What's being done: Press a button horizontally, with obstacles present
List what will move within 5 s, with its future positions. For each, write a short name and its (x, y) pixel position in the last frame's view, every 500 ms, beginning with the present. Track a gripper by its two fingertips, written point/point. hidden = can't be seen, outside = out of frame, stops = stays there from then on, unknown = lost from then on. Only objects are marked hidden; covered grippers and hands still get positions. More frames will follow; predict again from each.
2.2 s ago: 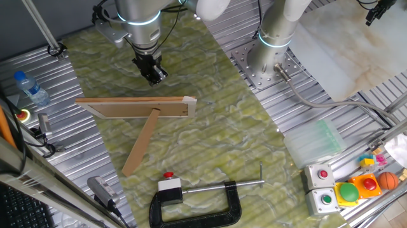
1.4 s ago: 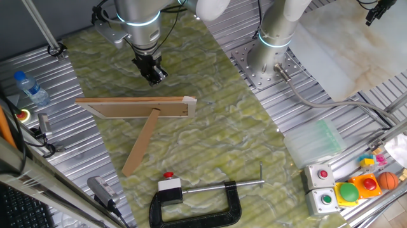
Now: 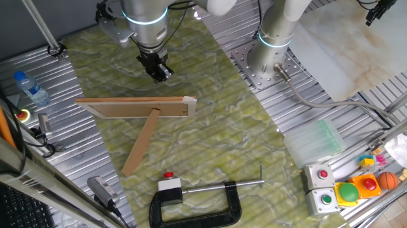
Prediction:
gripper: (158, 81)/(158, 81) (158, 82)/(158, 82) (158, 82)/(158, 82) (156, 77)/(156, 77) (153, 86)/(153, 86) (159, 108)/(159, 108) (161, 126)/(161, 126) (161, 125)/(161, 125) (161, 126)/(161, 126) (161, 125)/(161, 125) (162, 133)/(162, 133)

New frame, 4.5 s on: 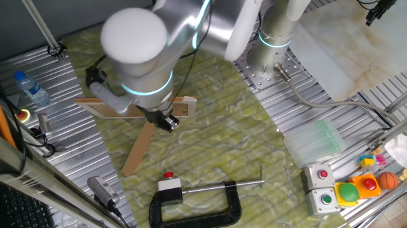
gripper: (161, 125)/(161, 125) (163, 131)/(163, 131) (158, 142)/(158, 142) (158, 153)/(158, 153) (158, 154)/(158, 154) (158, 153)/(158, 153) (164, 147)/(164, 147) (164, 149)/(164, 149) (161, 156)/(161, 156) stops

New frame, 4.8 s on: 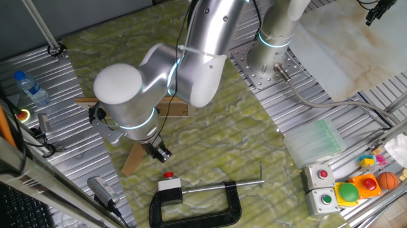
gripper: (160, 157)/(160, 157) (160, 157)/(160, 157) (159, 157)/(159, 157) (158, 160)/(158, 160) (158, 160)/(158, 160) (159, 160)/(159, 160) (159, 160)/(159, 160) (161, 162)/(161, 162) (168, 161)/(168, 161) (168, 164)/(168, 164) (168, 166)/(168, 166)

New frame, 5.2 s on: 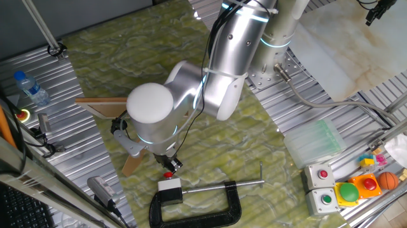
gripper: (168, 166)/(168, 166) (168, 168)/(168, 168) (168, 169)/(168, 169) (168, 170)/(168, 170) (168, 170)/(168, 170) (168, 170)/(168, 170) (167, 172)/(167, 172) (166, 175)/(166, 175) stops

